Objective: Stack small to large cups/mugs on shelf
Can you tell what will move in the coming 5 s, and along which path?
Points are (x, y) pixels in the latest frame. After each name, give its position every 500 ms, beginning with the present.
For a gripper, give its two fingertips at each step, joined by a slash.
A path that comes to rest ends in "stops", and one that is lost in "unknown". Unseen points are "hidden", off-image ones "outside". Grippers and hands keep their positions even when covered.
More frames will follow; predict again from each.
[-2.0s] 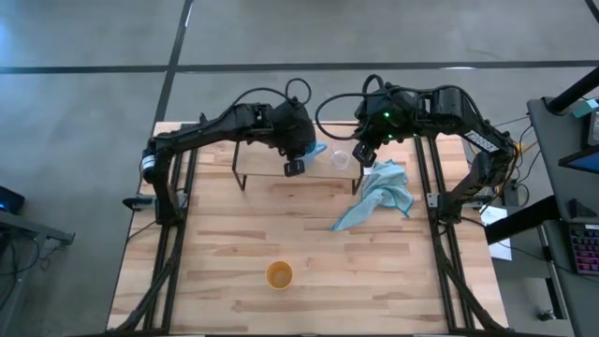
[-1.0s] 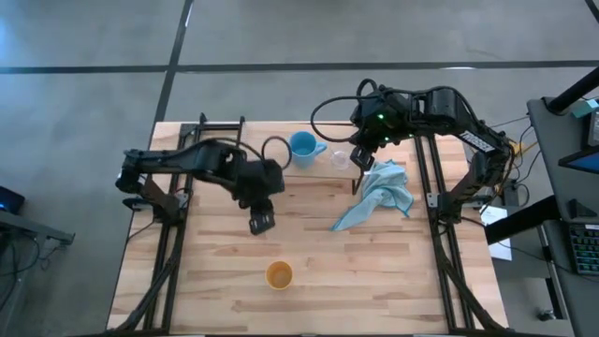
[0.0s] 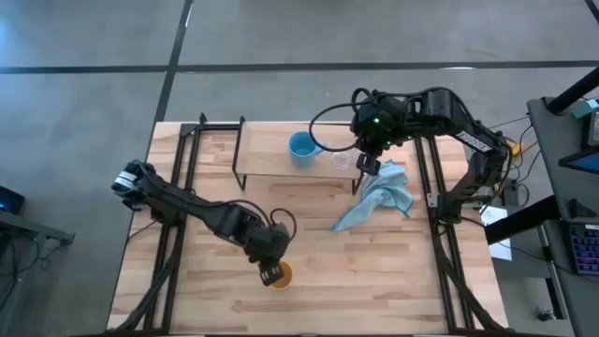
yellow plastic cup: (279, 275) (279, 275) (279, 275) (279, 275) (279, 275) (275, 265) (263, 214) (251, 164) (252, 151) (255, 148) (258, 144)
robot's left gripper: (278, 265)/(279, 268) (278, 264)/(279, 267) (278, 263)/(279, 266) (279, 263)/(280, 266) (279, 266)/(280, 267) (276, 263)/(276, 263) (257, 197)/(257, 197) (244, 148)/(244, 148) (247, 126)/(247, 126) (250, 128)/(250, 128) (253, 132)/(253, 132)
robot's right gripper: (355, 146)/(356, 143) (356, 146)/(356, 143) (355, 146)/(356, 143) (355, 145)/(356, 142) (354, 145)/(355, 142) (353, 144)/(354, 141) (352, 144)/(353, 141) (348, 142)/(349, 139) (345, 139)/(347, 137) (345, 140)/(346, 138) (345, 145)/(346, 143)

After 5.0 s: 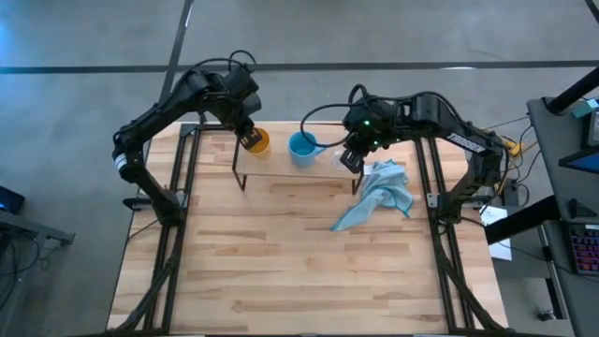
robot's left gripper: (253, 132)/(253, 132) (253, 134)/(253, 134) (256, 136)/(256, 136) (257, 130)/(259, 133) (255, 127)/(257, 130) (241, 112)/(244, 114) (230, 117)/(233, 119) (240, 149)/(242, 152) (237, 158)/(238, 162) (228, 164)/(229, 168) (213, 167)/(213, 170)
robot's right gripper: (345, 145)/(346, 143) (345, 147)/(346, 144) (345, 147)/(346, 144) (345, 147)/(346, 144) (345, 146)/(346, 144) (351, 143)/(352, 140) (356, 148)/(357, 145) (369, 154)/(370, 151) (382, 155)/(382, 152) (385, 166)/(385, 164) (393, 173)/(393, 170)

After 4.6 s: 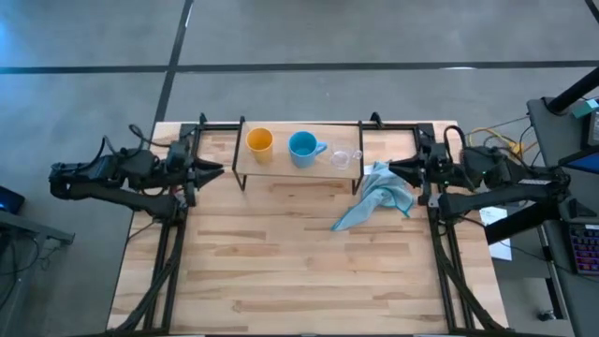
robot's left gripper: (226, 167)/(226, 170) (210, 167)/(210, 170) (211, 171)/(211, 175) (220, 173)/(221, 177) (226, 176)/(227, 179) (231, 180)/(232, 183) stops
robot's right gripper: (387, 167)/(388, 164) (394, 173)/(394, 170) (394, 176)/(394, 174) (392, 178)/(392, 176) (392, 178)/(391, 176) (391, 178)/(391, 176) (387, 181)/(387, 178) stops

